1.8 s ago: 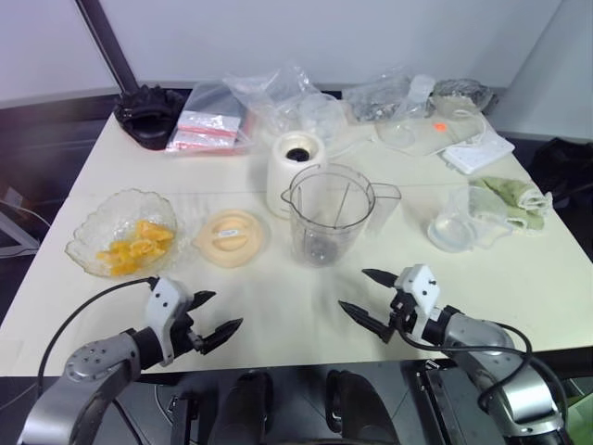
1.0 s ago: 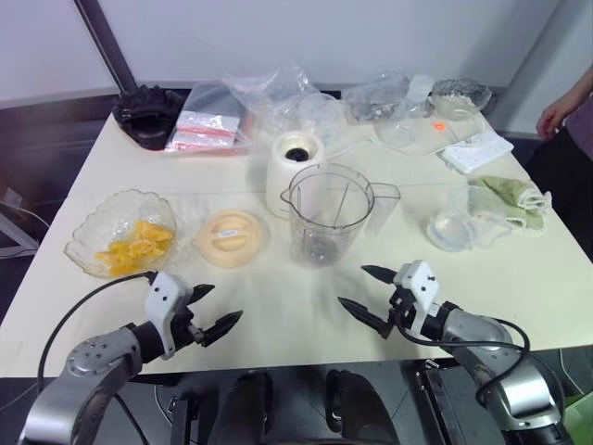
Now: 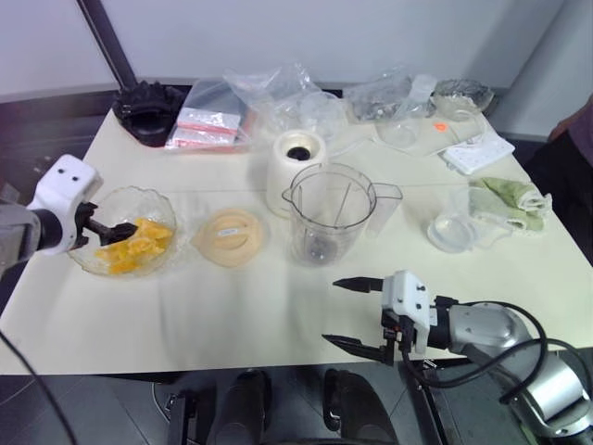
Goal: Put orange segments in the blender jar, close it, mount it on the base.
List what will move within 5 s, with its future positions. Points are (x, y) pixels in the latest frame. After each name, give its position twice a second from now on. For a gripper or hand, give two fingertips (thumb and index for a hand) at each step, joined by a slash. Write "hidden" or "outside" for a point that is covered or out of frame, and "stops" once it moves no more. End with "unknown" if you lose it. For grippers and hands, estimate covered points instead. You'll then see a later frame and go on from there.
orange segment: (154, 231) (158, 226) (158, 226) (163, 227) (163, 227) (167, 229) (166, 232) (149, 206) (128, 186) (176, 123) (307, 117)
left gripper: (132, 225)/(138, 228) (132, 208)/(136, 228) (156, 216)/(160, 236) (169, 218)/(173, 239) (170, 221)/(174, 243) (172, 224)/(178, 247) (172, 233)/(176, 241) (158, 208)/(161, 215) (139, 188)/(142, 193) (187, 129)/(189, 135) (314, 126)/(317, 133)
right gripper: (332, 283)/(322, 336) (334, 281)/(320, 329) (338, 279)/(322, 324) (340, 276)/(322, 319) (342, 273)/(324, 321) (338, 258)/(321, 311) (339, 258)/(322, 311) (343, 258)/(325, 308) (348, 254)/(327, 300) (367, 237)/(340, 279) (396, 234)/(362, 269)
hand on the left: (554, 138)/(549, 142) outside (542, 159)/(535, 166) (526, 167)/(532, 185) (529, 172)/(532, 184) outside (572, 210)/(582, 221) (574, 211)/(584, 221) (575, 210)/(585, 220) (579, 213)/(588, 223) (571, 208)/(583, 217)

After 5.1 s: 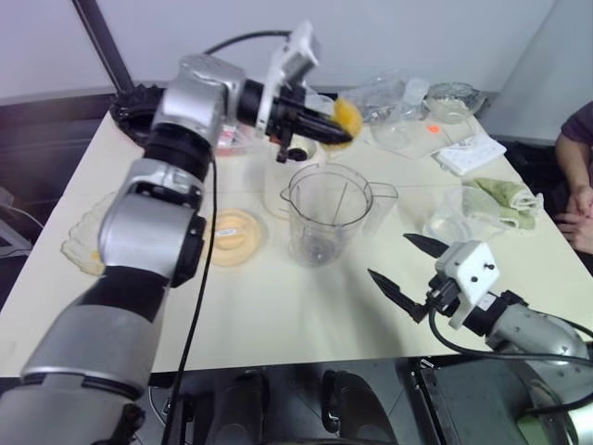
orange segment: (344, 123) (339, 179) (338, 207) (335, 235) (332, 240) (328, 239) stops
clear plastic measuring cup: (462, 219) (464, 220) (463, 219) (462, 219) (463, 219) (456, 215) stops
peach blender lid: (228, 237) (229, 237) (228, 237) (228, 237) (228, 238) (222, 239) (220, 240) (219, 241) stops
clear blender jar: (328, 214) (330, 214) (329, 214) (328, 214) (328, 214) (321, 213) (320, 213) (319, 212) stops
left gripper: (350, 133)/(353, 140) (340, 185)/(343, 195) (344, 184)/(334, 213) (343, 180)/(327, 220) (357, 109)/(362, 155) (293, 129)/(311, 163) (292, 189)/(304, 231) (291, 236)/(299, 286) (293, 238)/(303, 287) (291, 235)/(302, 283) (287, 234)/(299, 282)
right gripper: (403, 235)/(367, 269) (401, 223)/(361, 255) (399, 220)/(358, 251) (397, 218)/(356, 249) (401, 220)/(361, 248) (430, 224)/(390, 246) (473, 230)/(438, 243) (507, 233)/(475, 239) (499, 224)/(470, 231) (491, 216)/(470, 222) (482, 213)/(473, 221)
hand on the left: (568, 206)/(581, 215) (570, 208)/(583, 217) (569, 207)/(582, 216) (568, 206)/(582, 216) (568, 206)/(582, 216) (561, 202)/(575, 211) (555, 204)/(568, 211) (549, 206)/(562, 212) (546, 203)/(560, 209) stops
hand on the right: (569, 211)/(554, 218) (571, 212)/(556, 219) (570, 212)/(555, 218) (569, 211)/(554, 218) (569, 211)/(554, 218) (564, 206)/(548, 213) (564, 209)/(550, 216) (565, 210)/(551, 218) (562, 208)/(549, 215) stops

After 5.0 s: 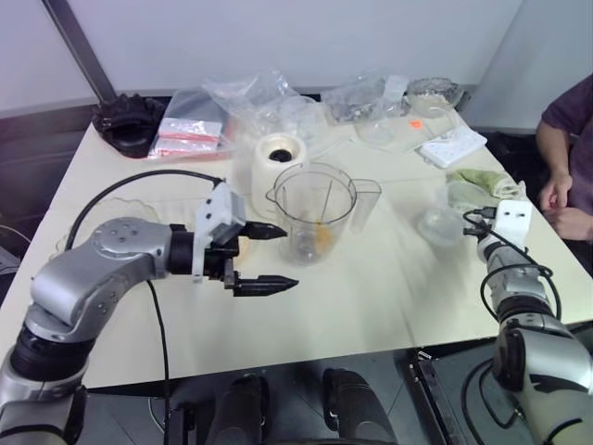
clear plastic measuring cup: (454, 213) (456, 193) (426, 161) (388, 126) (365, 125) (358, 136) (354, 142) (353, 146) (366, 134) (430, 96) (497, 165)
left gripper: (287, 234)/(299, 282) (270, 194)/(287, 236) (260, 184)/(277, 223) (251, 181)/(269, 219) (248, 180)/(266, 217) (250, 180)/(268, 217) (250, 180)/(269, 217) (249, 180)/(268, 217) (251, 180)/(269, 217) (261, 178)/(278, 215) (272, 171)/(287, 211)
right gripper: (482, 213)/(473, 221) (474, 189)/(466, 195) (451, 146)/(444, 154) (425, 100)/(418, 110) (398, 88)/(393, 98) (380, 89)/(375, 97) (372, 89)/(367, 97) (371, 90)/(366, 98) (387, 84)/(383, 93) (467, 79)/(461, 90) (538, 168)/(527, 176)
hand on the left: (542, 203)/(558, 208) (538, 198)/(556, 201) (551, 195)/(565, 201) (568, 191)/(576, 202) (574, 188)/(584, 199) outside outside (566, 202)/(577, 220) (563, 195)/(574, 213) outside outside
hand on the right: (558, 207)/(544, 213) (555, 201)/(538, 207) (566, 200)/(551, 208) (581, 199)/(568, 210) (587, 202)/(573, 215) (583, 207)/(570, 219) (584, 205)/(570, 219) (587, 189)/(572, 204) (588, 177)/(574, 190) outside outside

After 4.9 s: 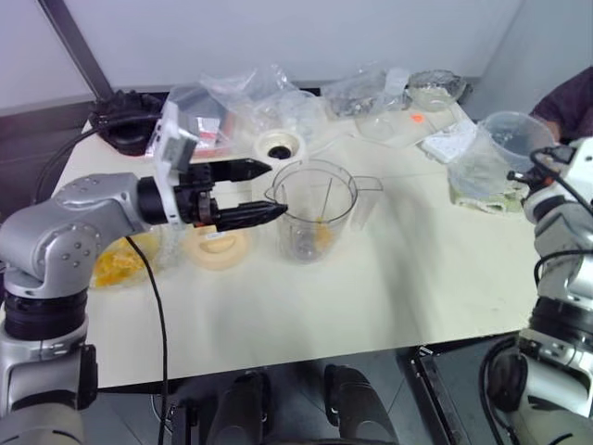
clear plastic measuring cup: (500, 156) (484, 202) (472, 212) (461, 212) (466, 221) (471, 224) (477, 228) (484, 231) stops
peach blender lid: (216, 242) (213, 243) (211, 243) (210, 243) (212, 243) (216, 241) (221, 239) (226, 239) (228, 243) (228, 186) (300, 133)
clear blender jar: (313, 210) (309, 210) (308, 211) (307, 211) (309, 211) (314, 211) (320, 211) (326, 212) stops
left gripper: (272, 168)/(288, 208) (269, 183)/(284, 223) (267, 189)/(281, 229) (264, 192)/(279, 232) (263, 193)/(277, 232) (227, 182)/(240, 221) (227, 201)/(233, 235) (235, 220)/(237, 251) (234, 230)/(235, 248) (232, 173)/(234, 189) (304, 116)/(306, 138)
right gripper: (543, 159)/(532, 168) (516, 201)/(506, 208) (506, 212)/(493, 219) (501, 216)/(482, 223) (511, 238)/(476, 244) (532, 281)/(480, 273) (480, 271)/(434, 281) (424, 241)/(387, 273) (404, 226)/(370, 264) (401, 235)/(368, 270) (404, 235)/(370, 265)
hand on the left: outside (526, 188)/(536, 201) (524, 187)/(535, 202) (522, 185)/(534, 203) (524, 189)/(536, 208) (530, 192)/(541, 212) (537, 197)/(547, 218) (543, 202)/(553, 224) stops
hand on the right: outside (565, 188)/(550, 200) (565, 187)/(549, 198) (565, 185)/(547, 196) (568, 187)/(550, 199) (573, 191)/(555, 203) (579, 197)/(562, 210) (584, 203)/(568, 216) stops

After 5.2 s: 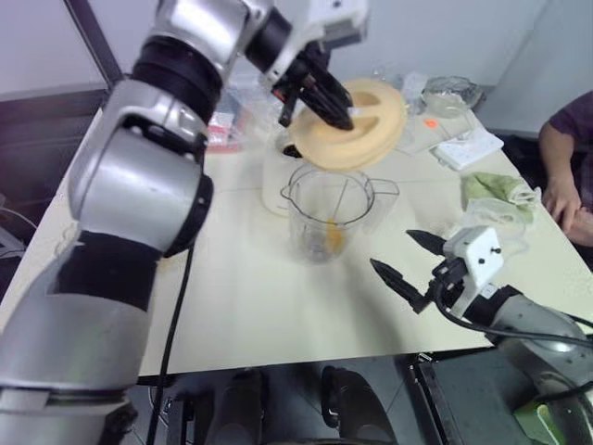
orange segment: (335, 238) (336, 238) (336, 240) (337, 242) (338, 243) (339, 246) (341, 248) (335, 247) (365, 207) (395, 167) (373, 136)
peach blender lid: (348, 125) (335, 185) (335, 195) (334, 196) (333, 198) (332, 200) (335, 205) (327, 202) (360, 146) (394, 91) (373, 45)
clear blender jar: (330, 212) (332, 212) (332, 214) (332, 216) (332, 217) (333, 220) (335, 223) (328, 221) (360, 177) (391, 133) (367, 98)
left gripper: (352, 106)/(353, 129) (340, 172)/(339, 189) (341, 182)/(339, 198) (339, 183)/(338, 200) (337, 185)/(337, 201) (335, 187)/(337, 203) (337, 193)/(340, 207) (336, 182)/(342, 210) (285, 184)/(300, 210) (233, 185)/(258, 210) (228, 185)/(254, 208)
right gripper: (406, 231)/(370, 259) (417, 221)/(376, 245) (416, 222)/(373, 242) (407, 218)/(372, 232) (399, 214)/(370, 223) (391, 212)/(369, 216) (383, 216)/(372, 220) (376, 212)/(367, 216) (413, 166)/(403, 171) (450, 121)/(439, 126) (426, 84)/(416, 89)
hand on the left: (545, 203)/(554, 225) (549, 206)/(562, 230) (560, 210)/(574, 235) outside outside outside outside outside outside outside outside

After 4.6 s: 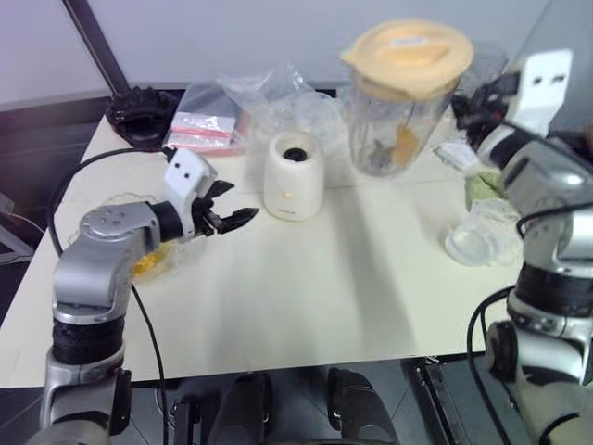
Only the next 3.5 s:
orange segment: (405, 146) (365, 133) (325, 121) (307, 120) (305, 130) (302, 137) stops
clear plastic measuring cup: (485, 233) (481, 230) (477, 226) stops
peach blender lid: (410, 57) (364, 42) (318, 27) (295, 28) (288, 45) (287, 55) stops
clear blender jar: (402, 107) (359, 96) (315, 86) (294, 87) (290, 98) (288, 106) stops
left gripper: (234, 185)/(259, 210) (226, 185)/(252, 208) (217, 185)/(246, 206) (213, 185)/(242, 205) (212, 185)/(241, 205) (213, 184)/(243, 203) (214, 181)/(244, 200) (214, 179)/(246, 198)
right gripper: (462, 93)/(453, 98) (417, 81)/(407, 86) (371, 70)/(361, 74) (349, 70)/(339, 73) (343, 80)/(334, 83) (345, 95)/(330, 100) (350, 108)/(328, 114) (356, 123)/(326, 132)

